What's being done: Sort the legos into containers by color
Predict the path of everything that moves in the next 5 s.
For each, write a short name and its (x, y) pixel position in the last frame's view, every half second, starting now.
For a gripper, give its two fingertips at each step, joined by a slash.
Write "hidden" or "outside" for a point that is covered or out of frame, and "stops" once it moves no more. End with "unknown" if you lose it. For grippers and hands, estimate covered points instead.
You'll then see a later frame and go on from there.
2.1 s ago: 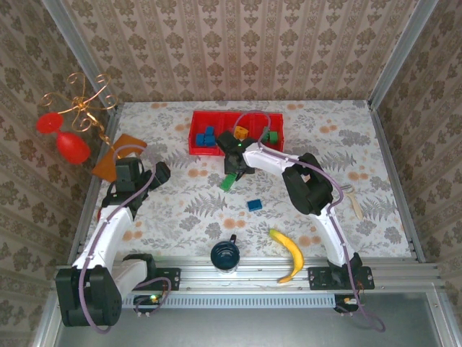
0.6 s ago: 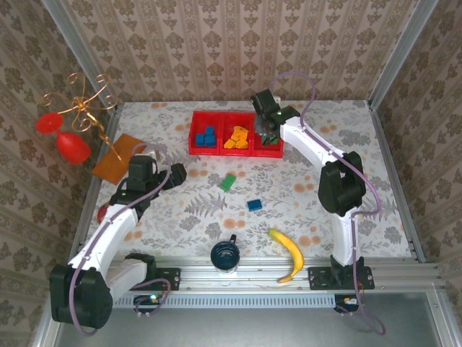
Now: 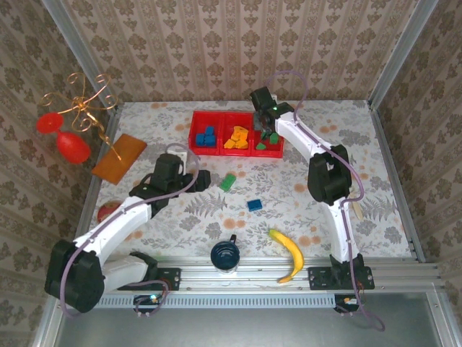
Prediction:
long green lego: (228, 181) (228, 181) hidden hidden hidden hidden hidden hidden hidden (269, 137) (269, 137)
robot's left gripper: (182, 175)/(206, 175) (203, 172)/(223, 177) (217, 179)/(233, 187) (219, 181)/(232, 189) (224, 184)/(229, 187) (229, 170)/(235, 173) (249, 134)/(255, 137) (263, 123)/(269, 126) (261, 122)/(273, 129) (249, 132)/(268, 144) (241, 174)/(257, 192)
robot's right gripper: (261, 124)/(274, 124) (266, 132)/(286, 132) (282, 148)/(308, 151) (290, 150)/(317, 156) (290, 150)/(317, 156) (295, 150)/(323, 157) (312, 154)/(340, 163) (316, 154)/(344, 164) stops

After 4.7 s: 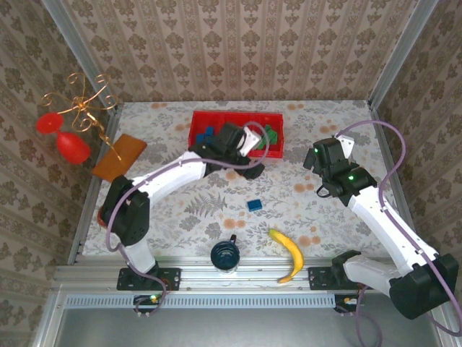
blue lego: (254, 205) (254, 205) (254, 205) hidden (254, 205) hidden hidden hidden hidden (210, 135) (210, 135)
robot's left gripper: (241, 152)/(260, 167) (246, 172)/(260, 191) (253, 174)/(265, 194) (254, 189)/(262, 208) (252, 196)/(258, 212) (251, 198)/(253, 204) (223, 151)/(229, 155) (205, 129)/(212, 131) (198, 124)/(216, 128) (175, 137)/(201, 140) (141, 168)/(169, 167)

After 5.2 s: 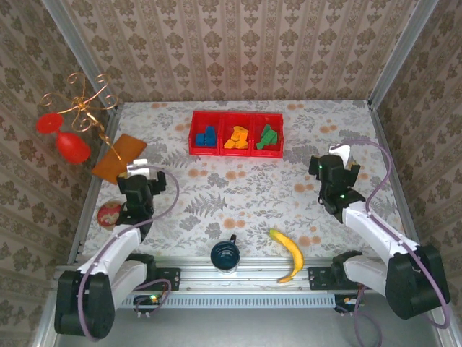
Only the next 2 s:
robot's left gripper: (128, 173)/(156, 169) (131, 172)/(157, 170) (137, 168)/(163, 167) (143, 159)/(167, 162) (142, 163)/(166, 165)

